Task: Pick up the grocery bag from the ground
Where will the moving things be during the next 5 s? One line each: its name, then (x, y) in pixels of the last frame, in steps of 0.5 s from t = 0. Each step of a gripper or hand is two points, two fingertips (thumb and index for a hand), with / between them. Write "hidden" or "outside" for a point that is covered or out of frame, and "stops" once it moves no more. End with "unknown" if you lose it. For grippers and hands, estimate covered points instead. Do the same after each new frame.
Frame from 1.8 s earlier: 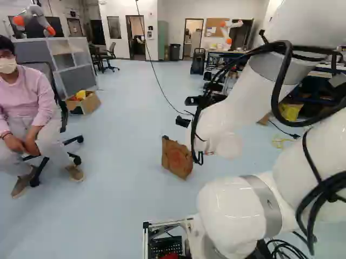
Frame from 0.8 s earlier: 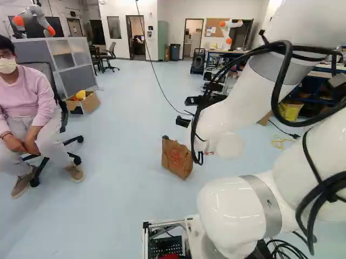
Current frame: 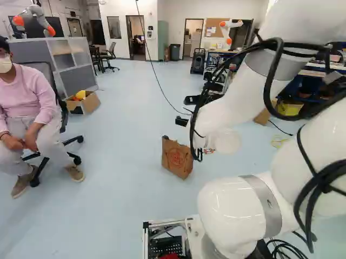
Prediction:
black robot gripper: (177, 120)/(212, 125) (175, 120)/(206, 122) (174, 119)/(202, 121) (174, 119)/(199, 120) (173, 119)/(195, 118) (176, 118)/(198, 117) (180, 118)/(201, 116) (183, 117)/(203, 115) (185, 117)/(202, 112) (186, 122)/(196, 113) (187, 125)/(194, 115)
human hand on the right: (25, 144)/(32, 151) (28, 131)/(30, 137) stops

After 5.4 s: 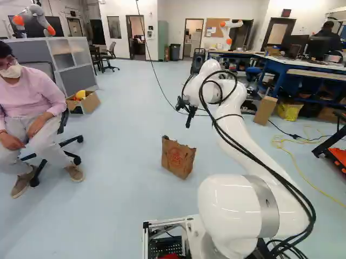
black robot gripper: (188, 127)/(192, 116) (187, 135)/(191, 124) (185, 143)/(190, 132) (183, 149)/(187, 139) (182, 152)/(186, 142) (182, 152)/(185, 144) (182, 151)/(185, 145) (183, 149)/(184, 146) stops

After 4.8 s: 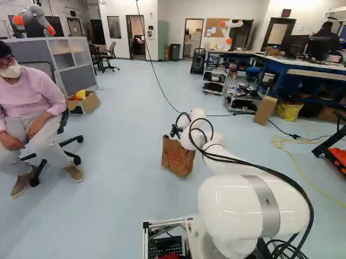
brown paper grocery bag: (178, 156) (179, 154) (182, 151) (185, 148) (188, 145) (193, 143) (199, 141) (201, 134) (202, 129) stops
black robot gripper: (183, 148)/(184, 147) (184, 145)/(185, 142) (186, 141)/(187, 139) (189, 138)/(190, 136) (191, 135)/(192, 133) (197, 132)/(199, 130) (203, 129)/(204, 127) (206, 122)/(208, 120) (208, 117)/(210, 114) stops

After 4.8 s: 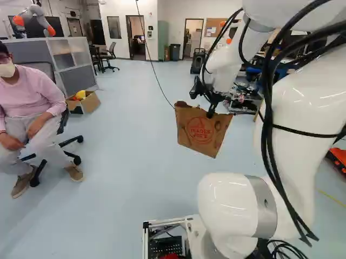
brown paper grocery bag: (202, 129) (199, 129) (196, 128) (191, 127) (185, 124) (180, 121) (177, 121) (175, 120) (174, 124) stops
black robot gripper: (209, 118)/(210, 115) (206, 118)/(208, 115) (203, 118)/(205, 115) (199, 118)/(200, 115) (195, 117)/(197, 115) (192, 117)/(194, 115) stops
human hand on the left: (22, 142)/(25, 147) (22, 142)/(25, 147) (22, 142)/(25, 147) (22, 142)/(25, 147) (22, 142)/(25, 147) (22, 142)/(25, 147) (22, 142)/(25, 147) (22, 142)/(25, 147) (15, 142)/(18, 147) (10, 142)/(14, 147) outside
human hand on the right: (28, 132)/(29, 138) (28, 132)/(29, 138) (28, 132)/(29, 138) (28, 132)/(29, 138) (28, 132)/(29, 138) (28, 132)/(29, 138) (28, 132)/(29, 138) (28, 132)/(29, 138) (23, 133)/(25, 139) (13, 134)/(15, 140) (7, 135)/(9, 141)

